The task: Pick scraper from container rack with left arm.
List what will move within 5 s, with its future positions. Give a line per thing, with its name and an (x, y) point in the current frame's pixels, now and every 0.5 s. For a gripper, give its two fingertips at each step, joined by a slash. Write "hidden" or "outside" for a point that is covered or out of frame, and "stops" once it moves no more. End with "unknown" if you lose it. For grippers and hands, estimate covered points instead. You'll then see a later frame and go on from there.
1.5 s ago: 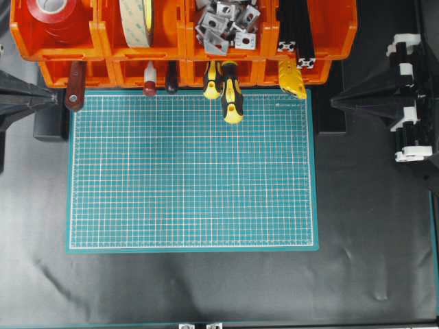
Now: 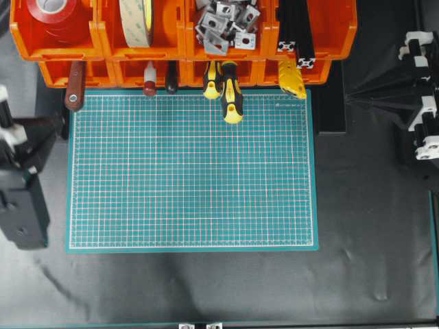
scraper with wooden handle: (77, 74) (77, 74) (77, 74) (78, 74) (79, 79) (82, 106) (93, 156) (150, 184) (204, 176) (212, 160) (219, 162)
robot's left gripper: (61, 118)/(62, 123) (67, 122)/(69, 129) (74, 91)/(84, 140) (76, 80)/(85, 125) (86, 97)/(90, 118) (62, 124)/(67, 140) (42, 185)/(44, 200) (143, 232)/(139, 245) (198, 170)/(193, 182) (207, 171)/(201, 183) (220, 164)/(201, 198)
robot's right gripper: (348, 101)/(347, 93) (348, 101)/(347, 94) (348, 101)/(347, 93) (350, 101)/(349, 93) (350, 101)/(349, 93) (349, 100)/(348, 93) (349, 99)/(348, 92) (350, 99)/(349, 92) (355, 100)/(354, 93) (355, 91)/(354, 84) (355, 91)/(354, 84)

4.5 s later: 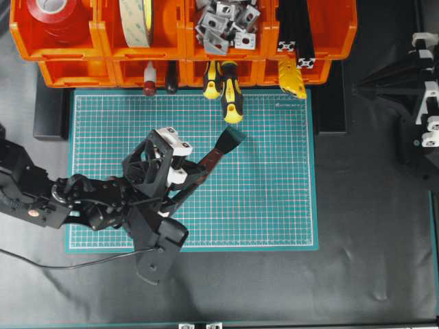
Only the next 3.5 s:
scraper with wooden handle: (213, 160) (219, 163) (216, 168) (204, 182) stops
robot's left gripper: (207, 171)/(201, 183) (220, 164)/(202, 199) (197, 162)/(195, 212) (168, 159)/(182, 208) (93, 143)/(96, 200) (10, 86)/(2, 149) outside outside
robot's right gripper: (355, 91)/(354, 84) (354, 91)/(354, 85) (354, 94)/(354, 87) (354, 97)/(354, 91) (359, 94)/(359, 87) (366, 89)/(366, 82) (377, 82)/(376, 75) (378, 88)/(377, 81)

